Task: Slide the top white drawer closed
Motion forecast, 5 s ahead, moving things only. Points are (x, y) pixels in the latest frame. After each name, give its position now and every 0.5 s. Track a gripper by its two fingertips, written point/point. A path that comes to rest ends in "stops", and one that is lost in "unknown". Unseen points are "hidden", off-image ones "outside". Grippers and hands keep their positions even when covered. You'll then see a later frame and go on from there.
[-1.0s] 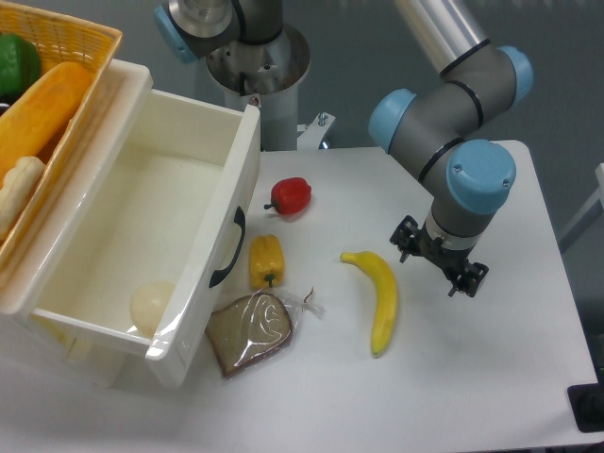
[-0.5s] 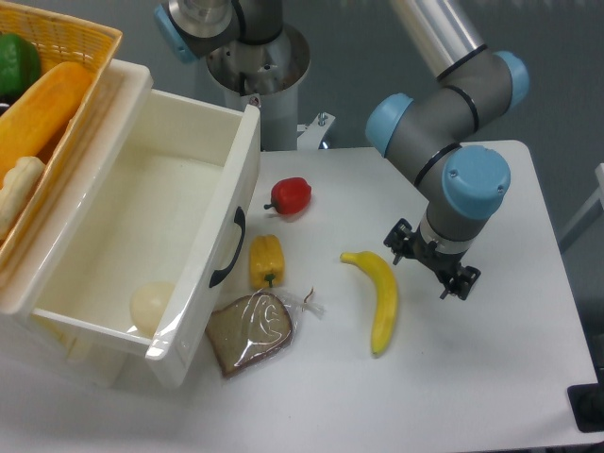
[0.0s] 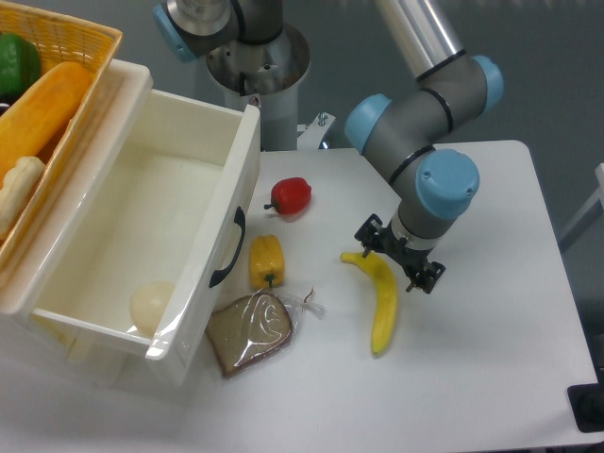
white drawer with black handle: (147, 232) (147, 232) (147, 232) (147, 232) (142, 231) (127, 226) (98, 220) (70, 214) (56, 210) (51, 209) (51, 209)
gripper: (406, 283)/(367, 252) (373, 276)/(358, 267) (309, 258)/(304, 255) (260, 261)/(255, 257) (246, 261)/(241, 257) (228, 248)/(223, 244) (203, 243)/(198, 239) (170, 238)/(166, 233) (150, 236)/(146, 231) (153, 238)/(147, 232) (250, 280)/(227, 261)

